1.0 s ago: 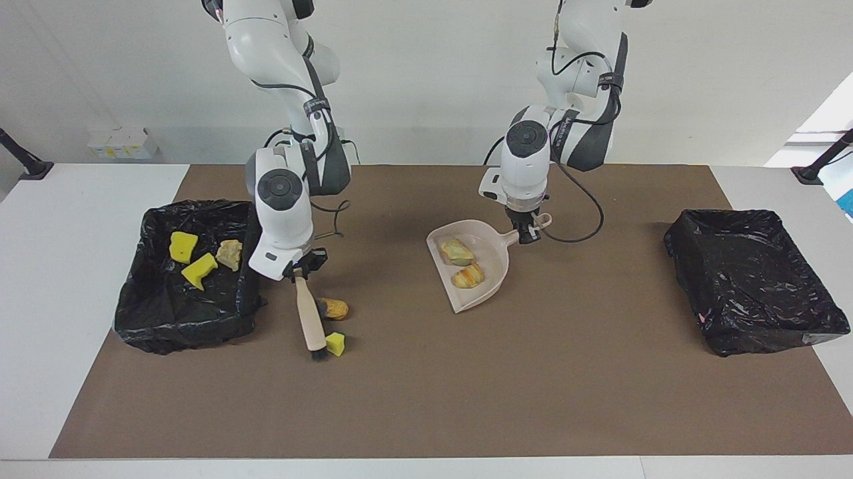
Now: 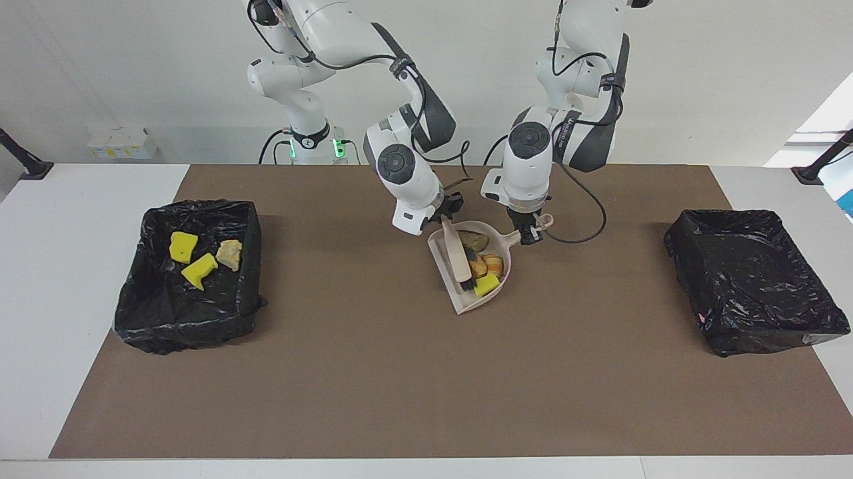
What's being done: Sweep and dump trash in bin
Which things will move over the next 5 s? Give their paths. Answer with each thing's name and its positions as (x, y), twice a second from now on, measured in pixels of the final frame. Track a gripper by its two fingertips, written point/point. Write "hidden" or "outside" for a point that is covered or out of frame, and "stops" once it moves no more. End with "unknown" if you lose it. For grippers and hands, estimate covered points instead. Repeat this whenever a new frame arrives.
beige hand brush: (456, 251) (424, 217) (436, 200) (464, 194) stops
beige dustpan: (472, 262) (484, 267) (511, 264) (591, 246) (692, 231) (749, 232) (778, 238) (798, 240) (809, 224) (760, 245) (659, 284)
yellow sponge piece: (486, 285) (481, 298) (509, 297) (590, 278) (700, 261) (763, 261) (784, 270) (784, 283) stops
oval golden nugget: (476, 266) (473, 277) (501, 274) (579, 255) (682, 239) (741, 240) (765, 250) (749, 269) (726, 285) (726, 285) hidden
small striped bread roll: (492, 265) (501, 273) (530, 272) (609, 255) (712, 239) (774, 239) (793, 245) (773, 259) (757, 267) stops
pale bread chunk: (472, 241) (478, 247) (507, 244) (583, 226) (677, 212) (732, 214) (754, 222) (747, 235) (733, 239) stops
robot's left gripper: (520, 235)/(526, 244) (529, 241)/(534, 250) (555, 243)/(560, 253) (644, 227)/(650, 238) (759, 205)/(768, 214) (835, 205)/(846, 214) outside outside outside (819, 194)/(833, 203) (685, 228)/(700, 234)
robot's right gripper: (435, 216)/(444, 212) (405, 184)/(414, 181) (426, 169)/(435, 168) (455, 170)/(464, 169) (450, 175)/(470, 175) (429, 175)/(464, 174) (375, 176)/(414, 170) (291, 196)/(335, 186) (218, 200)/(266, 191) (185, 199)/(234, 194) (191, 192)/(241, 190)

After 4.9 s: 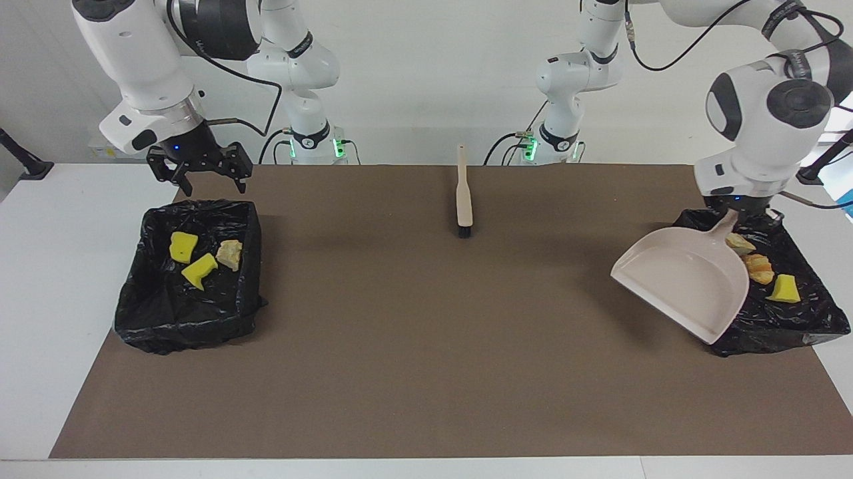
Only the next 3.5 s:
beige dustpan: (684, 277) (585, 306) (543, 310) (489, 306) (461, 302) stops
robot's left gripper: (722, 221)/(736, 229) (589, 245)/(602, 247) (495, 253)/(507, 254) (456, 251)/(468, 252) (448, 245)/(482, 247) (504, 226)/(542, 226) (588, 205)/(628, 207) (667, 159)/(714, 164)

